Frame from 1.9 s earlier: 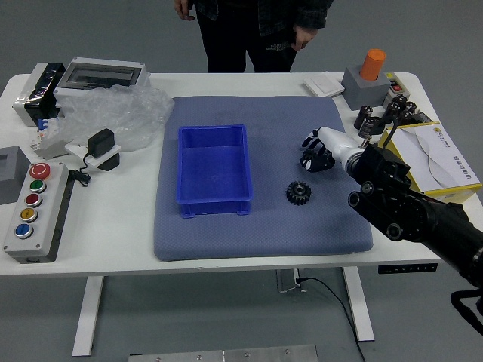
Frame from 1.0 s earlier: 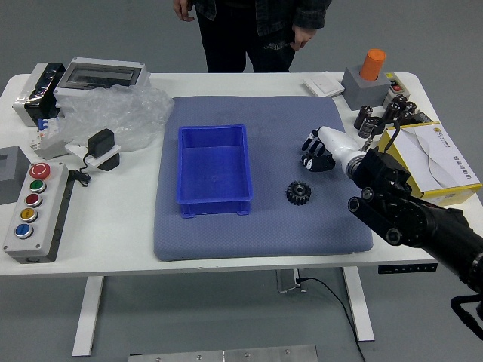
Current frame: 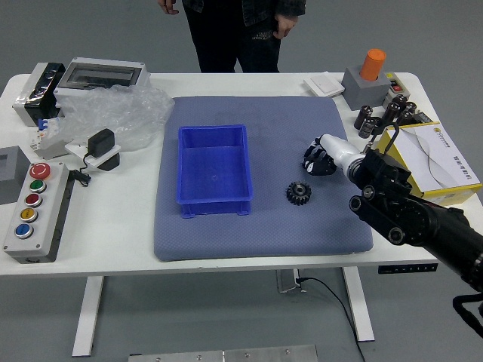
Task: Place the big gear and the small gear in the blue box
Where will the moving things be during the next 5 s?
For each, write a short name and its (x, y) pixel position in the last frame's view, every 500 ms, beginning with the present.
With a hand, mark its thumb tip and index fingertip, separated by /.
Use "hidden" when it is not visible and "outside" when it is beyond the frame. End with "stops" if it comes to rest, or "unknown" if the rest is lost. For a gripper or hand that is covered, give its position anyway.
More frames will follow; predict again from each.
white and black robot hand: (304, 167)/(304, 157) (305, 171)/(304, 154) (303, 174)/(302, 153) (300, 179)/(299, 155) (299, 179)/(298, 158) (303, 178)/(300, 167) (307, 173)/(303, 160) (312, 161)/(307, 149) (318, 154)/(312, 136) (316, 165)/(311, 137) (312, 181)/(309, 146)
human hand on the left: (171, 11)/(178, 12) (170, 10)/(177, 10) (172, 14)/(180, 15) (179, 19)/(187, 21) (182, 20)/(190, 22) (183, 20)/(190, 22) (182, 20)/(189, 22) (181, 20)/(189, 21) outside outside outside
human hand on the right: (276, 31)/(274, 36) (276, 29)/(274, 35) (281, 32)/(279, 38) (289, 38)/(286, 44) (292, 41)/(289, 48) (291, 42)/(288, 49) (291, 42)/(288, 49) (289, 41)/(286, 48) (291, 39)/(288, 46) (293, 38)/(290, 45) (295, 38)/(293, 45)

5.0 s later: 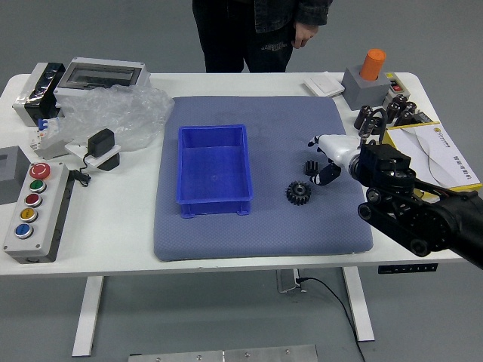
small black gear: (311, 168) (311, 168) (311, 168) (311, 168) (311, 168) (311, 168) (311, 164) (310, 156) (291, 135) (243, 130) (216, 148)
white and black robot hand: (312, 181)/(309, 146) (315, 181)/(313, 152) (312, 176)/(310, 154) (309, 180)/(309, 161) (309, 179)/(309, 161) (308, 178)/(309, 160) (309, 174)/(309, 156) (309, 165)/(309, 149) (292, 145)/(290, 127) (245, 143)/(241, 123) (218, 160)/(215, 140)

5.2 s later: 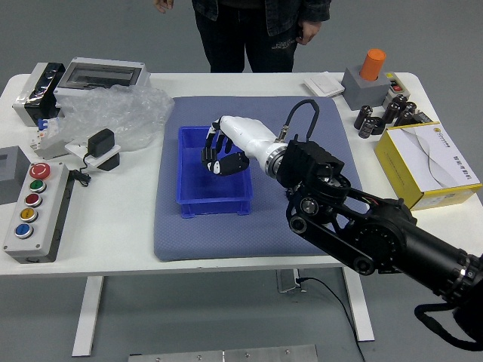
small black gear: (208, 156) (206, 186) stops
white and black robot hand: (209, 167)/(207, 148) (225, 161)/(228, 127) (268, 169)/(272, 137) (292, 189)/(294, 159) (292, 200)/(294, 172) (291, 204)/(291, 180) (289, 207)/(291, 185) (289, 203)/(290, 182) (291, 203)/(292, 185) stops
human hand on the left: (171, 8)/(165, 12) (181, 14)/(179, 23) (175, 17)/(174, 25) (147, 22)/(147, 31) (121, 23)/(122, 32) (111, 23)/(113, 32) (128, 23)/(128, 32) (144, 23)/(144, 31) (139, 22)/(139, 31) (145, 18)/(145, 25) (148, 17)/(146, 25)
human hand on the right: (301, 35)/(298, 41) (306, 46)/(303, 53) (298, 52)/(295, 59) (273, 41)/(270, 47) (256, 25)/(255, 32) (251, 27)/(251, 34) (259, 53)/(259, 60) (265, 65)/(267, 72) (258, 65)/(259, 72) stops

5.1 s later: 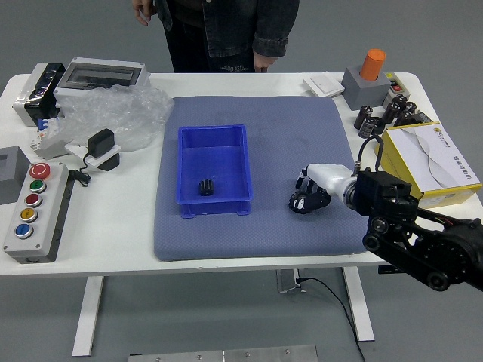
small black gear: (206, 187) (206, 187) (206, 187) (206, 187) (206, 187) (206, 187) (206, 187) (206, 187) (208, 190) (216, 192) (226, 189)
big black gear: (301, 201) (300, 199) (300, 198) (301, 199) (299, 189) (289, 162) (255, 135) (220, 135) (219, 148) (233, 151) (238, 149)
white and black robot hand: (293, 203)/(296, 186) (294, 207)/(295, 185) (292, 211)/(294, 186) (292, 207)/(296, 186) (291, 194)/(296, 176) (282, 167)/(287, 149) (248, 141)/(254, 121) (213, 141)/(218, 122) (203, 151)/(210, 121) (231, 142)/(243, 95) (255, 140)/(269, 97)
human hand on the left: (148, 17)/(146, 26) (149, 16)/(149, 24) (149, 16)/(149, 23) (149, 15)/(149, 23) (149, 15)/(149, 24) (149, 16)/(149, 24) (149, 16)/(150, 24) (150, 16)/(151, 24) (151, 17)/(152, 24) (156, 14)/(156, 21) (158, 13)/(158, 19)
human hand on the right: (255, 65)/(257, 72) (254, 64)/(257, 72) (254, 64)/(256, 72) (253, 64)/(255, 72) (253, 65)/(255, 72) (253, 65)/(255, 72) (253, 65)/(255, 72) (254, 65)/(257, 72) (256, 65)/(261, 72) (242, 64)/(249, 70) (233, 64)/(242, 69)

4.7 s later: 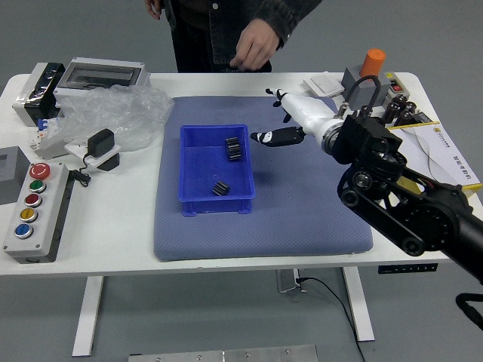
small black gear: (220, 189) (230, 189) (239, 190) (249, 190) (259, 191) (268, 191) (278, 192) (287, 192) (297, 193) (303, 193) (303, 194)
big black gear: (233, 149) (242, 150) (250, 151) (258, 153) (267, 154) (275, 155) (284, 156) (292, 158) (301, 159) (306, 160) (306, 160)
white and black robot hand: (251, 136)/(266, 90) (257, 143)/(270, 101) (263, 151)/(274, 111) (269, 159)/(277, 121) (274, 166)/(281, 131) (280, 174)/(285, 141) (286, 182)/(289, 152) (292, 189)/(292, 162) (298, 197)/(296, 172) (301, 201)/(299, 179) (301, 203)/(298, 183)
human hand on the left: (159, 13)/(158, 19) (158, 14)/(157, 20) (156, 14)/(156, 21) (155, 15)/(154, 21) (153, 16)/(153, 22) (151, 16)/(151, 23) (150, 17)/(150, 24) stops
human hand on the right: (232, 64)/(241, 69) (234, 63)/(242, 69) (236, 63)/(244, 68) (238, 62)/(245, 68) (240, 61)/(247, 67) (242, 60)/(249, 67) (244, 59)/(250, 66) (246, 59)/(252, 66) (249, 58)/(253, 65) stops

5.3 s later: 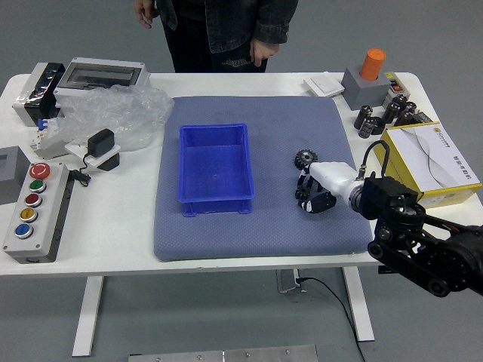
small black gear: (303, 194) (303, 195) (303, 194) (303, 191) (303, 182) (287, 162) (268, 140) (229, 143) (228, 166) (234, 187) (241, 189)
white and black robot hand: (300, 204)/(298, 185) (301, 205)/(298, 187) (302, 203)/(298, 186) (301, 200)/(297, 184) (302, 190)/(298, 174) (286, 171)/(282, 153) (267, 151)/(263, 130) (228, 155)/(223, 134) (215, 163)/(214, 133) (217, 166)/(218, 130) (251, 157)/(254, 123)

